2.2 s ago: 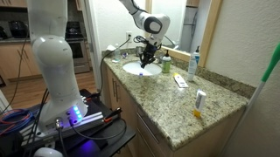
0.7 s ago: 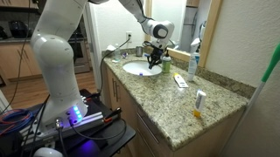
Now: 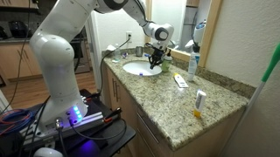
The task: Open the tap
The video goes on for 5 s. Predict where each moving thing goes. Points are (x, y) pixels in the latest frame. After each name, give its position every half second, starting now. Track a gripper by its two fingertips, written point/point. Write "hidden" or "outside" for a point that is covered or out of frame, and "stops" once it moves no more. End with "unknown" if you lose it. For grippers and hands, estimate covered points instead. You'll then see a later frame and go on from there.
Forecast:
green soap pump bottle: (167, 63) (168, 62) (169, 62) (169, 62) (170, 62) (169, 62) (169, 62) (171, 63) (176, 65) (178, 68) (178, 68)
blue and white toothbrush: (150, 66) (153, 65) (153, 66) (153, 66) (153, 66) (153, 65) (154, 65) (157, 66) (160, 66) (160, 66) (155, 63)
gripper: (151, 69)/(152, 69) (153, 68)/(154, 68) (153, 69)/(154, 69) (153, 69)/(154, 69) (154, 69)/(155, 69) (154, 68)/(155, 68) (155, 68)/(156, 68) (157, 69)/(158, 69) (163, 69)/(164, 69) (163, 70)/(164, 70) (161, 71)/(161, 70)

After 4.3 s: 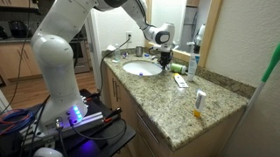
blue and white toothbrush: (161, 66) (157, 64) (152, 62) (149, 60) (154, 65) (155, 66) (154, 67) (154, 67) (154, 67) (153, 66) (148, 64)
gripper: (163, 69)/(164, 69) (161, 70)/(162, 70) (156, 68)/(157, 67) (151, 62)/(152, 62) (157, 69)/(158, 69) (157, 69)/(158, 69) (156, 69)/(157, 69) (156, 69)/(157, 69) (156, 69)/(157, 69) (156, 69)/(157, 69) (150, 68)/(151, 68)

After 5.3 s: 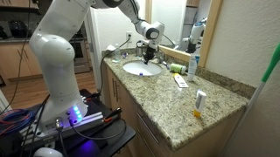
blue and white toothbrush: (143, 61) (137, 51) (132, 42) (128, 34) (128, 28) (130, 29) (133, 31) (134, 33) (136, 35) (136, 36) hidden
gripper: (146, 64)/(146, 64) (139, 54)/(140, 53) (135, 51)/(136, 50) (131, 40)/(132, 40) (129, 35)/(129, 35) (129, 33)/(130, 33) (133, 36)/(134, 36) (134, 38)/(134, 38) (136, 41)/(137, 41) (136, 41)/(136, 41) (137, 44)/(138, 44)

